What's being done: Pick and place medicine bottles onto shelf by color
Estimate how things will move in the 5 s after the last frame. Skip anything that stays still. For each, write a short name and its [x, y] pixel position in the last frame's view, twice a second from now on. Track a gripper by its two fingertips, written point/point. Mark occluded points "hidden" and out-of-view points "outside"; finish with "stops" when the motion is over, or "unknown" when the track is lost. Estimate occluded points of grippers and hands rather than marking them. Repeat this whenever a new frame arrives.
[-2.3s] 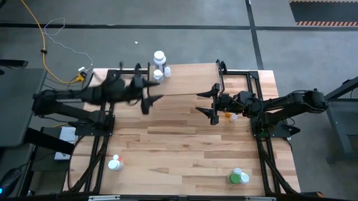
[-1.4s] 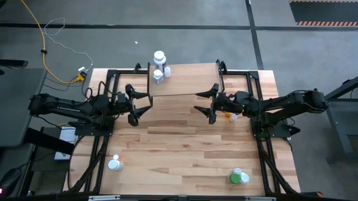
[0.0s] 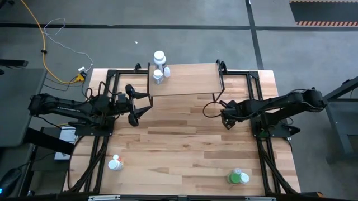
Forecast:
robot's right gripper: [230, 119]/[238, 114] [231, 118]/[237, 114] [233, 118]/[236, 116] [225, 125]/[228, 122] [203, 97]/[206, 93] [180, 82]/[182, 78] [169, 82]/[171, 78] [169, 79]/[172, 74] [169, 79]/[172, 75] [167, 78]/[169, 74] [174, 81]/[176, 76]

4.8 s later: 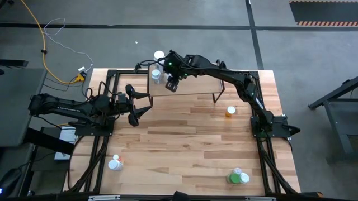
small white bottle: [165, 78] hidden hidden hidden hidden hidden hidden hidden hidden [216, 73] [216, 73]
robot's right gripper: [170, 80]/[172, 75] [179, 85]/[181, 80] [179, 83]/[181, 79] [194, 86]/[195, 81] [199, 76]/[202, 73] [215, 72]/[219, 70] [214, 73]/[218, 71] [215, 75]/[219, 72] [214, 75]/[218, 72] [214, 74]/[220, 69] [208, 70]/[214, 63]

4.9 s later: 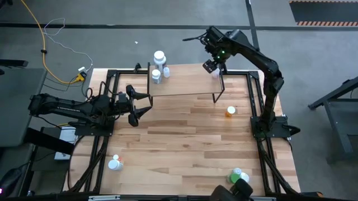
orange bottle with white cap: [230, 112] [230, 112] hidden hidden hidden hidden hidden hidden hidden [215, 111] hidden
robot's right gripper: [210, 68]/[218, 62] [196, 92]/[199, 84] [220, 116]/[224, 107] [229, 114]/[236, 109] [228, 111]/[236, 106] [228, 112]/[235, 107] [227, 113]/[233, 108] [227, 113]/[234, 108] [228, 113]/[233, 109] [215, 112]/[219, 107] [210, 88]/[214, 82]

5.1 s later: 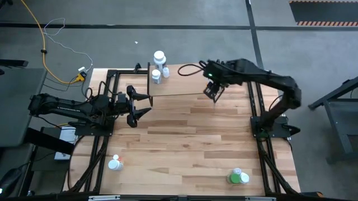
robot's right gripper: [211, 85]/[216, 79] [213, 81]/[218, 76] [213, 81]/[219, 76] [214, 84]/[220, 80] [213, 82]/[220, 77] [212, 82]/[221, 75] [211, 87]/[218, 78] [216, 119]/[221, 110] [222, 145]/[227, 136] [232, 169]/[240, 161] [230, 178]/[238, 169]

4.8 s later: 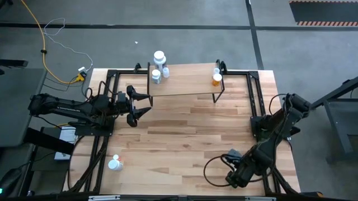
green bottle: hidden hidden hidden hidden hidden [200, 150] [197, 116] [195, 82] hidden hidden [215, 80]
robot's right gripper: [232, 177]/[240, 168] [230, 181]/[238, 172] [230, 182]/[238, 172] [233, 181]/[241, 172] [233, 178]/[238, 173] [218, 169]/[220, 161] [196, 118]/[199, 110] [204, 80]/[210, 75] [206, 84]/[212, 80] [208, 84]/[214, 81] [211, 83]/[217, 80]

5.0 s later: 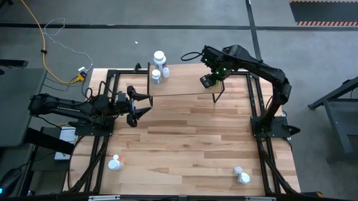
green bottle: [215, 80] [211, 83] [210, 82] [209, 82] [210, 86] [214, 124] [224, 145] [237, 150] [238, 147] [236, 146] [235, 146]
robot's right gripper: [211, 83]/[217, 80] [208, 86]/[214, 82] [206, 86]/[212, 82] [206, 84]/[212, 80] [205, 84]/[211, 79] [205, 83]/[211, 77] [215, 107]/[220, 99] [239, 148]/[247, 144] [238, 150]/[246, 148] [236, 147]/[243, 145] [234, 150]/[241, 146]

